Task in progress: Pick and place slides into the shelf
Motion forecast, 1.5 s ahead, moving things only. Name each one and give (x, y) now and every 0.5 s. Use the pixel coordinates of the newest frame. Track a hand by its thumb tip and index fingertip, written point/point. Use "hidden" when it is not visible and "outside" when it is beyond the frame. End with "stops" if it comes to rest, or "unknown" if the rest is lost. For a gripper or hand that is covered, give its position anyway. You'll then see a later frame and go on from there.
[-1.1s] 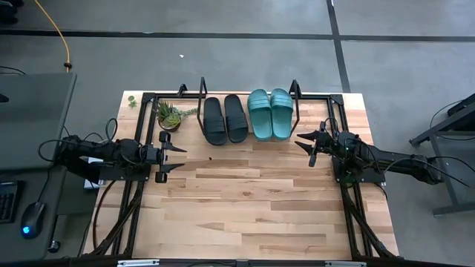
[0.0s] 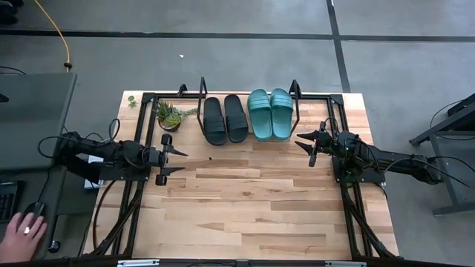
human hand: (6, 235)/(19, 214) (11, 225)/(24, 205) (15, 225)/(29, 207) (16, 225)/(30, 208)

